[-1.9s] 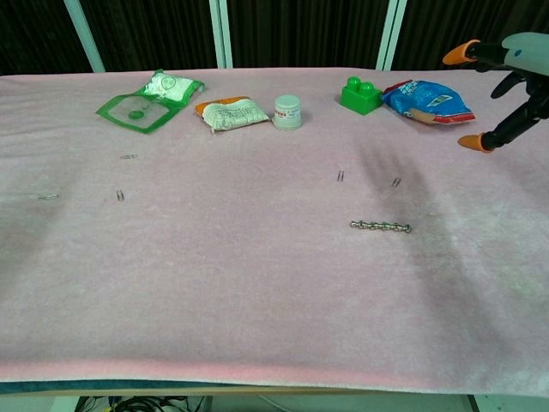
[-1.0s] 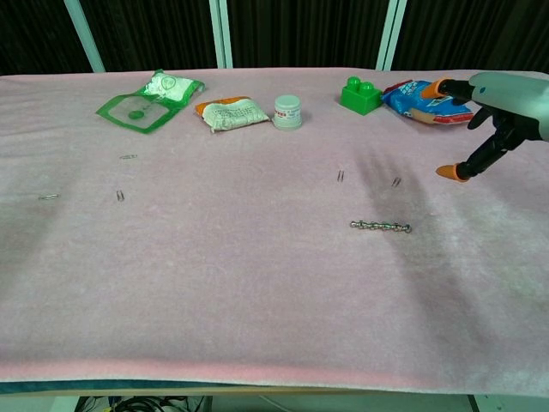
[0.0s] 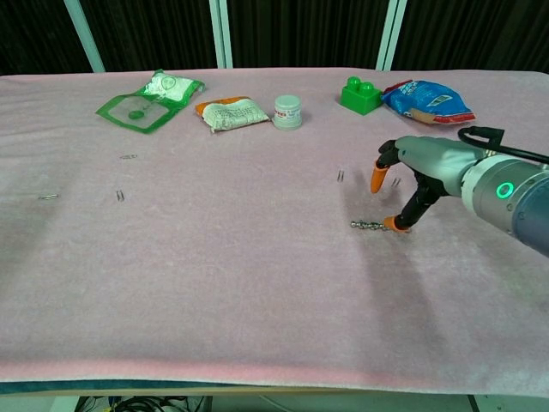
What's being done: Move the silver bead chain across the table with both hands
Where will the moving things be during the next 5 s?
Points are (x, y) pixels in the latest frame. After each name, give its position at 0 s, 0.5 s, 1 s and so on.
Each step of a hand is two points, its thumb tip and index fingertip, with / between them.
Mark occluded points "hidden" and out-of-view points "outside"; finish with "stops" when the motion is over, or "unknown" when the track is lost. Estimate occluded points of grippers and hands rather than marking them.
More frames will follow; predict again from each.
silver bead chain: (381, 227) (381, 227) (381, 227) (381, 227) (380, 227) (381, 227) (383, 229) (374, 212) (367, 162) (344, 127) (331, 131)
right robot hand: (384, 221)/(374, 191) (359, 220)/(355, 204) (351, 222)/(351, 211) (354, 228)/(355, 222) (353, 229)/(354, 223) (353, 230)/(356, 224) (354, 232)/(358, 226) (348, 210)/(351, 203) (342, 152)/(346, 145) (324, 104)/(328, 101) (312, 106)/(317, 104)

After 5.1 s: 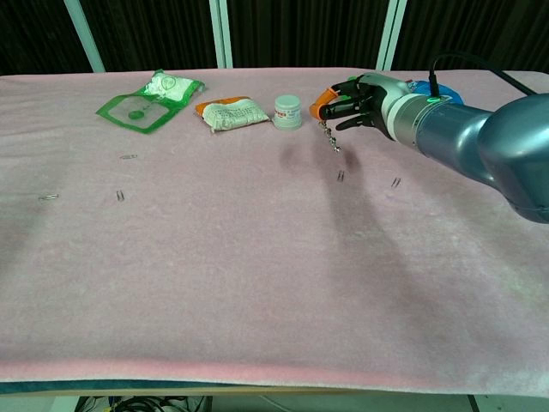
silver bead chain: (329, 133) (326, 143) (328, 148) (331, 154) (336, 158) (345, 155) (373, 159) (389, 159) (388, 159) (385, 159) (377, 157)
metal paper clip: (341, 176) (341, 176) (341, 176) (341, 175) (346, 173) (357, 173) (385, 178) (400, 177) (399, 177) (396, 176) (392, 171)
right robot hand: (311, 109)/(315, 106) (310, 121)/(314, 117) (312, 125)/(316, 122) (316, 130)/(320, 126) (321, 136)/(325, 131) (330, 136)/(335, 130) (358, 142)/(363, 136) (375, 141)/(379, 135) (375, 140)/(380, 135) (371, 141)/(377, 136) (359, 145)/(363, 139)

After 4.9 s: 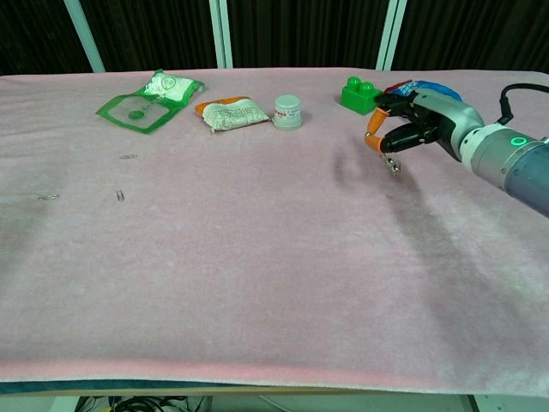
silver bead chain: (383, 153) (354, 176) (305, 187) (271, 196) (250, 198) (231, 199) (223, 205) (223, 209) stops
metal paper clip: (396, 168) (375, 180) (330, 189) (298, 197) (277, 200) (264, 198) hidden (251, 205) stops
metal paper clip: (395, 170) (374, 182) (329, 190) (297, 198) (276, 200) (263, 199) hidden (250, 207) stops
right robot hand: (366, 138)/(371, 132) (332, 170)/(334, 164) (281, 185)/(283, 179) (245, 196)/(248, 190) (224, 198)/(227, 192) (205, 198)/(209, 192) (195, 204)/(199, 187) (212, 189)/(213, 128) (316, 117)/(307, 49) outside outside

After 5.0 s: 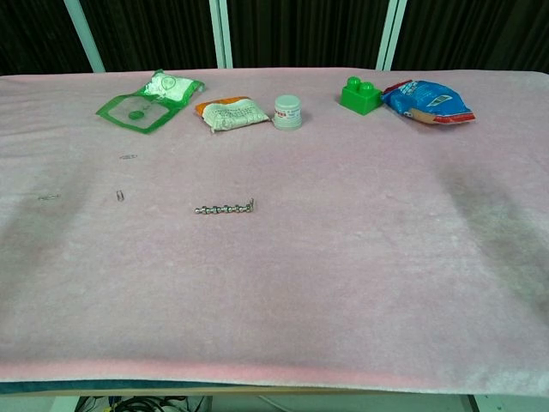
left robot hand: outside outside (30, 160)/(63, 106) (123, 174)/(147, 134) (156, 196)/(170, 169) (179, 207)/(189, 186) (185, 208)/(193, 189) (194, 213)/(200, 197) (200, 217)/(204, 202) stops

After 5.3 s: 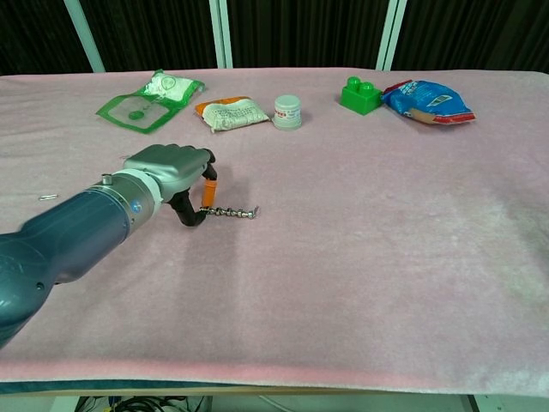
silver bead chain: (227, 212) (226, 212) (221, 204) (202, 185) (178, 161) (127, 152) (101, 163) (96, 171) (93, 174) (99, 177) (85, 166)
metal paper clip: (256, 211) (255, 211) (250, 208) (228, 194) (202, 173) (154, 166) (128, 176) (121, 185) (118, 188) (122, 190) (110, 180)
metal paper clip: (255, 213) (254, 214) (249, 212) (226, 198) (200, 176) (151, 169) (125, 180) (119, 187) (116, 190) (120, 193) (108, 183)
metal paper clip: hidden hidden hidden (120, 196) (120, 196) (120, 196) (120, 196) (120, 196) (119, 196) (121, 197) (108, 186)
left robot hand: (204, 215)/(206, 208) (204, 215)/(205, 208) (198, 201)/(200, 194) (180, 176)/(184, 169) (157, 150)/(161, 144) (105, 140)/(110, 134) (80, 150)/(85, 145) (75, 158)/(81, 153) (73, 161)/(79, 156) (80, 164)/(85, 159) (65, 152)/(70, 147)

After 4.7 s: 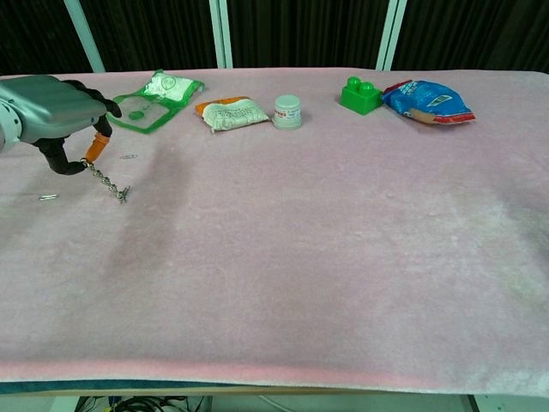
silver bead chain: (103, 179) (74, 157) (36, 166) (14, 172) (19, 175) (23, 177) (39, 132) (63, 111) (86, 118) (106, 131) (110, 139)
metal paper clip: (125, 191) (100, 172) (62, 180) (40, 184) (45, 187) (50, 190) (68, 147) (89, 126) (109, 133) (126, 144) (130, 151)
metal paper clip: (124, 194) (98, 175) (60, 183) (37, 187) (43, 190) (48, 194) (65, 151) (87, 130) (107, 135) (125, 147) (128, 154)
metal paper clip: (123, 198) (98, 179) (60, 187) (38, 192) (45, 194) (49, 197) (67, 153) (88, 131) (109, 137) (126, 149) (129, 156)
metal paper clip: (48, 197) (48, 197) (48, 197) (48, 197) (49, 197) (51, 197) (68, 153) (89, 131) (109, 136) (126, 149) (129, 154)
left robot hand: (84, 166)/(89, 161) (51, 143)/(57, 138) (19, 150)/(21, 145) (0, 155)/(0, 149) (0, 159)/(3, 154) (1, 163)/(7, 158) (15, 118)/(21, 113) (41, 96)/(45, 90) (66, 104)/(71, 99) (87, 119)/(92, 113) (92, 126)/(96, 121)

